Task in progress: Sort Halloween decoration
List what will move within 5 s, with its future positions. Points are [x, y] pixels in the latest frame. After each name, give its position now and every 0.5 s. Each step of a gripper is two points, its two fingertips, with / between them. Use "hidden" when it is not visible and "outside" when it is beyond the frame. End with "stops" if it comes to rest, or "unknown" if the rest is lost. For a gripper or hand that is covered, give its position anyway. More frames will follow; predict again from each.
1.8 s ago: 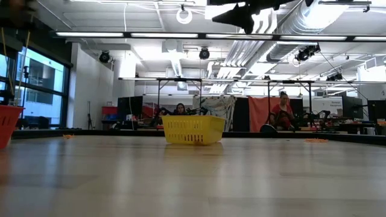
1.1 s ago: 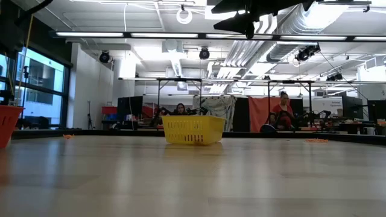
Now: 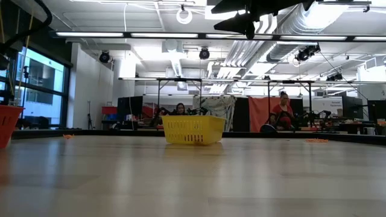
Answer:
orange spider decoration: [316, 141] [316, 141] [316, 141] [316, 141] [316, 141] [316, 141] [316, 141] [316, 141] [316, 141] [318, 131] [319, 125]
robot's left gripper: outside [23, 52]/outside [156, 15]/[156, 1] [177, 2]/outside [178, 0]/outside [178, 0]/outside [178, 1]/outside [177, 1]/outside [177, 2]/outside [176, 6]/outside [176, 7]/outside
robot's right gripper: [211, 13]/[214, 28] [211, 14]/[214, 28] [211, 12]/[214, 28] outside/[209, 10] outside/[209, 8] [248, 58]/[257, 65] [319, 124]/[336, 123] [315, 132]/[334, 132] [314, 143]/[328, 143] [321, 140]/[322, 140] [294, 105]/[294, 105]

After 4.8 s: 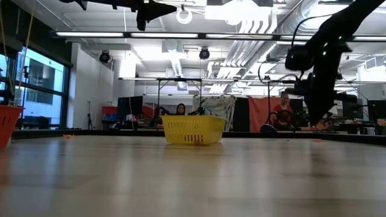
robot's left gripper: [176, 8]/outside [176, 7]/outside outside outside outside outside outside outside [173, 11]/[173, 10] [60, 15]/[60, 15] outside
robot's right gripper: [313, 126]/[313, 126] [258, 68]/[258, 68] outside outside outside outside outside outside outside [225, 13]/[227, 30] [225, 15]/[228, 31]

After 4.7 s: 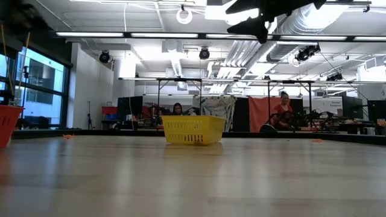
robot's left gripper: outside outside outside outside [93, 22]/[78, 10] [170, 3]/outside [173, 3]/outside [134, 58]/[142, 56] [74, 114]/[78, 118] [67, 131]/[69, 135] [69, 136]/[69, 137]
robot's right gripper: [225, 14]/[228, 31] [225, 17]/[228, 33] [225, 17]/[228, 33] [225, 17]/[228, 33] [226, 13]/[228, 30] outside outside outside/[221, 1] outside/[221, 9] stops

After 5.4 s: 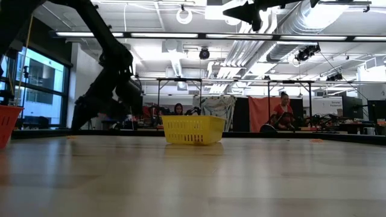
orange spider decoration: [71, 137] [72, 137] [72, 137] [72, 137] [72, 137] [73, 137] [73, 137] [73, 137] [76, 135] [99, 114] [138, 60]
robot's left gripper: [72, 131]/[72, 131] [89, 106]/[89, 106] [76, 128]/[79, 129] [77, 134]/[81, 136] [74, 137]/[75, 138] [90, 124]/[90, 124] [94, 100]/[95, 100] [70, 131]/[77, 133] [72, 137]/[76, 138] [90, 123]/[90, 123] [145, 47]/[145, 47]
robot's right gripper: outside/[222, 13] outside/[222, 13] outside/[222, 14] outside/[223, 15] outside/[223, 17] outside/[223, 17] outside/[223, 17] [221, 5]/[224, 22] [221, 5]/[224, 22] [222, 6]/[225, 23] outside/[223, 15]

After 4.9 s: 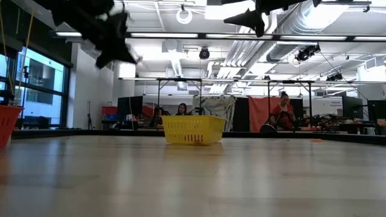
orange spider decoration: [138, 60] hidden hidden hidden [48, 5] hidden hidden hidden hidden hidden hidden
robot's left gripper: [136, 65]/[136, 65] outside outside outside outside outside outside outside [10, 78]/outside [161, 25]/[165, 16] [182, 4]/outside
robot's right gripper: [221, 3]/[224, 21] outside outside outside outside/[220, 11] [211, 18]/[211, 32] [210, 21]/[211, 34] [210, 21]/[211, 34] [210, 21]/[211, 35] [207, 7]/[208, 22] outside/[208, 7]

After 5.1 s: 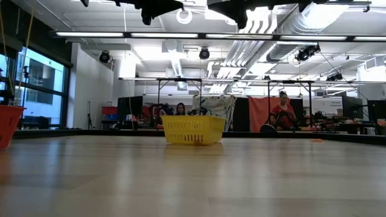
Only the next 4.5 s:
small orange decoration: [317, 140] [317, 140] [317, 140] [317, 140] [316, 135] [302, 115] [251, 53] hidden hidden hidden
robot's left gripper: [182, 4]/outside [182, 4]/outside [182, 8]/outside [182, 8]/outside [182, 8]/outside [182, 8]/outside [182, 7]/outside outside outside outside
robot's right gripper: outside/[208, 7] [238, 45]/[247, 53] [310, 120]/[328, 120] [307, 136]/[326, 137] [316, 142]/[320, 142] [307, 124]/[307, 124] [242, 28]/[242, 28] outside outside outside

